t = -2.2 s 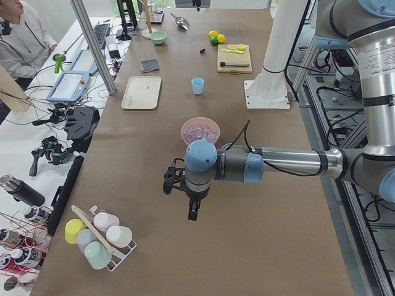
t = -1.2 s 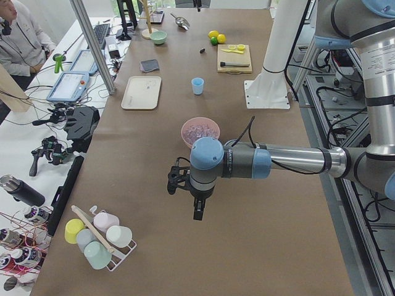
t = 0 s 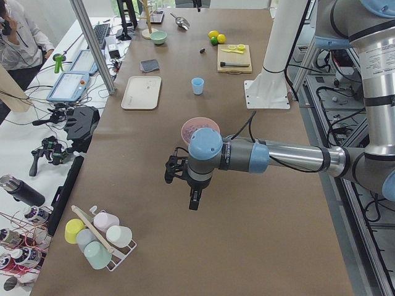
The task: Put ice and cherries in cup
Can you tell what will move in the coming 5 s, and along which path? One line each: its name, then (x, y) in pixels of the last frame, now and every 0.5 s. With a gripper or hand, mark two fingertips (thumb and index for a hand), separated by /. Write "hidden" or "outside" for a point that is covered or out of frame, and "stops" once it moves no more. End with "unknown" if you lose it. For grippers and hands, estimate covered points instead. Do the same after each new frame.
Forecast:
person's hand: (48, 53)/(45, 58) (44, 53)/(45, 57) (41, 53)/(45, 56) (45, 53)/(45, 57) (48, 53)/(46, 57) (41, 46)/(38, 48) (18, 21)/(14, 16) (10, 12)/(5, 5) stops
robot's left gripper: (193, 206)/(197, 184) (192, 201)/(196, 180) (188, 185)/(191, 163) (189, 165)/(187, 145) (191, 150)/(185, 133) (195, 140)/(184, 127) (200, 138)/(189, 127) (202, 142)/(190, 133) (202, 143)/(189, 135) (202, 145)/(190, 138) (201, 147)/(192, 141)

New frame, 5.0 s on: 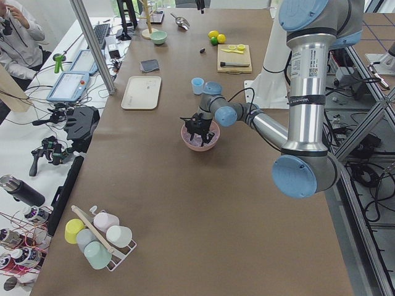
clear ice cube: (196, 144) (196, 144) (196, 125) (195, 104) (194, 85) (194, 83) (194, 81) hidden hidden hidden hidden
robot's left gripper: (202, 147)/(192, 141) (199, 147)/(193, 144) (197, 145)/(193, 142) (193, 117)/(190, 114) (196, 86)/(193, 83) (195, 83)/(192, 80) (196, 82)/(194, 79) (200, 81)/(198, 78) (199, 81)/(194, 72) (199, 100)/(198, 89) (204, 121)/(207, 109)
robot's right gripper: (204, 14)/(200, 10) (205, 14)/(201, 11) (205, 14)/(202, 11) (205, 14)/(201, 11) (204, 15)/(200, 11) (203, 16)/(199, 13) (204, 18)/(199, 15) (204, 18)/(199, 15) (202, 21)/(198, 18) (202, 26)/(198, 23) (202, 29)/(197, 26)

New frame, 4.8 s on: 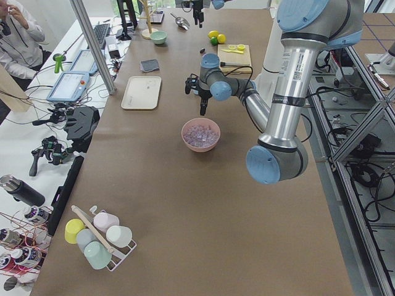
robot's left gripper: (202, 115)/(205, 103) (205, 129)/(209, 118) (205, 137)/(209, 128) (205, 138)/(207, 132) (203, 139)/(205, 133) (202, 140)/(204, 134) (203, 141)/(205, 136) (205, 138)/(206, 134) (203, 119)/(204, 115) (199, 92)/(199, 88) (198, 81)/(198, 77)

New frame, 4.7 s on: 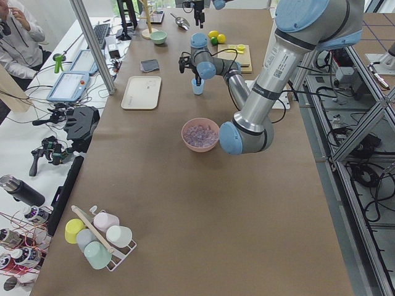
person's hand: (14, 15)/(9, 8) (12, 15)/(8, 8) (14, 18)/(11, 11) (17, 21)/(14, 15) (20, 38)/(18, 37) (24, 56)/(22, 61) (29, 63)/(28, 70) (35, 59)/(35, 65) (41, 54)/(42, 60) stops
robot's left gripper: (199, 86)/(199, 82) (197, 79)/(197, 76) (196, 81)/(196, 71) (197, 95)/(198, 84) (200, 112)/(200, 101) (203, 127)/(202, 114) (202, 136)/(201, 124) (201, 139)/(200, 129) (201, 139)/(200, 131) (201, 138)/(200, 132) (201, 131)/(201, 127)

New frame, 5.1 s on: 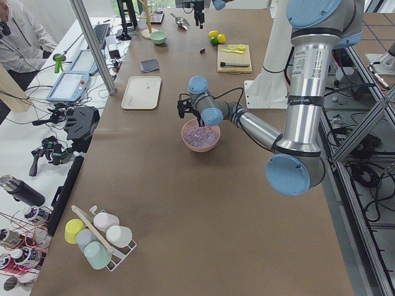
dark cherries: (202, 51) hidden hidden hidden hidden hidden hidden hidden hidden (196, 53) (197, 61)
robot's left gripper: (201, 126)/(201, 122) (195, 95)/(194, 91) (197, 80)/(196, 76) (196, 78)/(196, 75) (197, 82)/(196, 76) (198, 83)/(195, 71) (198, 81)/(195, 69) (194, 90)/(193, 77) (185, 105)/(185, 90) (181, 145)/(184, 128) (182, 164)/(187, 147)
robot's right gripper: (202, 29)/(198, 26) (200, 32)/(197, 29) (201, 38)/(198, 34) (202, 42)/(199, 38) (203, 43)/(200, 39) (204, 46)/(200, 42) (204, 49)/(202, 45) (203, 48)/(203, 48) (203, 48)/(202, 48) (197, 49)/(197, 49) (198, 61)/(198, 61)

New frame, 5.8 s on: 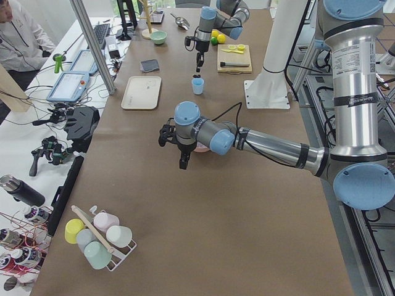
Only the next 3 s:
robot's left gripper: (185, 167)/(189, 149) (185, 167)/(190, 149) (180, 174)/(185, 156) (178, 184)/(184, 166) (184, 195)/(189, 175) (184, 197)/(189, 177) (184, 198)/(189, 178)
robot's right gripper: (198, 73)/(198, 73) (197, 75)/(196, 72) (194, 60)/(192, 54) (193, 33)/(190, 28) (197, 12)/(194, 8) (200, 8)/(197, 3) (201, 8)/(197, 3)

